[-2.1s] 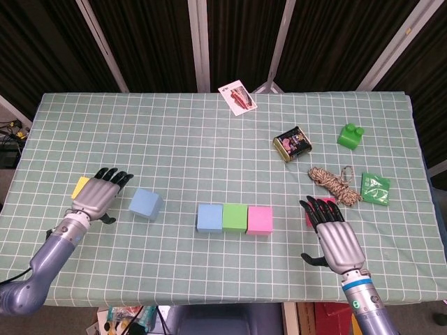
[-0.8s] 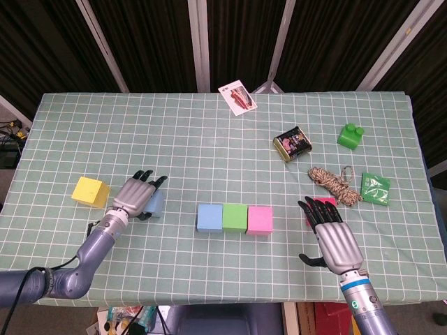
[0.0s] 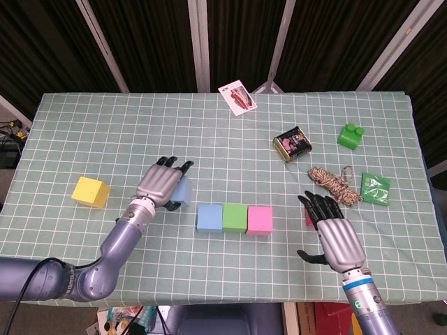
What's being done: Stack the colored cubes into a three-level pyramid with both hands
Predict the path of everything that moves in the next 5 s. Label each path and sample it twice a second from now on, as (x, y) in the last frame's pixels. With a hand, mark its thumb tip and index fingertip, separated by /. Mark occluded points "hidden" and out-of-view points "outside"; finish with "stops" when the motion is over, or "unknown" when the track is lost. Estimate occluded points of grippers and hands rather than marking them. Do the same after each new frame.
light blue cube: (176, 192) (210, 200) (231, 205) hidden hidden hidden hidden hidden hidden hidden hidden
left robot hand: (180, 204)/(193, 163) (216, 214)/(230, 173) (244, 221)/(259, 181) (253, 224)/(271, 185) stops
right robot hand: (298, 251)/(298, 196) (301, 247)/(304, 190) (303, 243)/(309, 186) stops

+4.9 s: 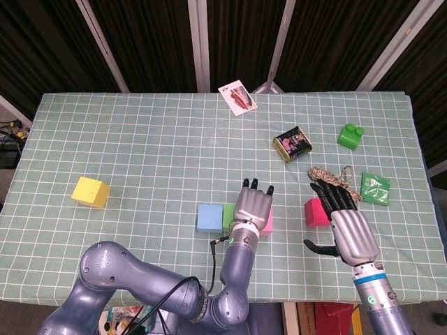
left robot hand: (254, 226)/(272, 186) (255, 226)/(272, 183) (256, 224)/(270, 174) (248, 211)/(260, 158) (180, 184)/(188, 130) (117, 196)/(126, 146) (89, 204)/(98, 154) (77, 210)/(88, 163) (79, 211)/(91, 167) (85, 208)/(97, 167) (92, 201)/(103, 161)

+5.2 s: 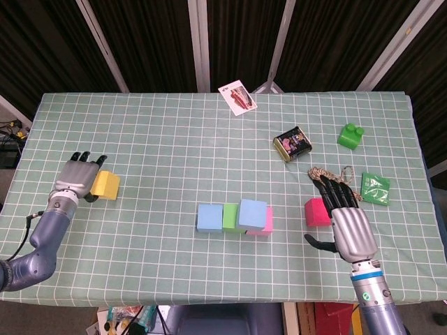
yellow cube: (102, 184) (138, 181) (199, 199) (216, 211) (219, 209) (219, 209) (220, 211) (223, 212) hidden hidden hidden
left robot hand: (96, 198)/(105, 156) (131, 196)/(140, 149) (190, 214)/(204, 167) (209, 226)/(222, 181) (213, 223)/(226, 178) (213, 223)/(227, 177) (215, 225)/(229, 179) (219, 225)/(233, 180) stops
right robot hand: (305, 235)/(313, 180) (305, 235)/(314, 179) (309, 231)/(323, 173) (309, 230)/(324, 172) (309, 230)/(324, 172) (308, 231)/(322, 172) stops

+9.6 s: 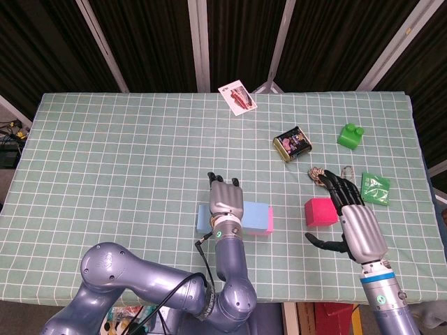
left robot hand: (225, 226)/(235, 179) (226, 226)/(236, 179) (228, 226)/(239, 178) (231, 224)/(243, 175) (226, 213)/(240, 156) (177, 200)/(185, 141) (121, 230)/(127, 173) (83, 259)/(81, 204) (79, 261)/(75, 207) (76, 256)/(68, 200) (74, 254)/(65, 197)
right robot hand: (306, 234)/(318, 174) (306, 234)/(318, 175) (306, 234)/(318, 175) (305, 235)/(318, 176) (305, 235)/(317, 177) (303, 238)/(312, 180) (300, 242)/(305, 186) (297, 252)/(294, 198) (294, 258)/(291, 204) (287, 272)/(280, 218) (290, 273)/(281, 219)

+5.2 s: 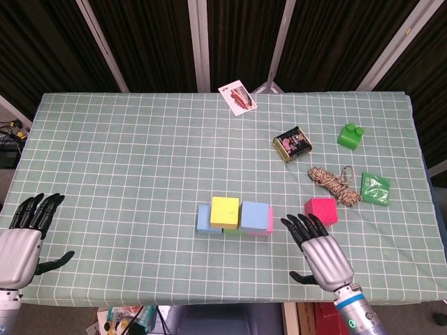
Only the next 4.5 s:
red cube: (321, 212) (321, 212) (321, 212) (321, 212) (322, 211) (326, 199) (334, 179) (313, 175) (277, 190) (246, 207)
right robot hand: (291, 273)/(281, 219) (317, 243)/(309, 193) (319, 237)/(307, 191) (321, 231)/(307, 188) (326, 226)/(317, 191) (332, 213)/(327, 183) (339, 195)/(335, 163) (320, 190)/(313, 154) (286, 205)/(276, 167) (254, 221)/(246, 184)

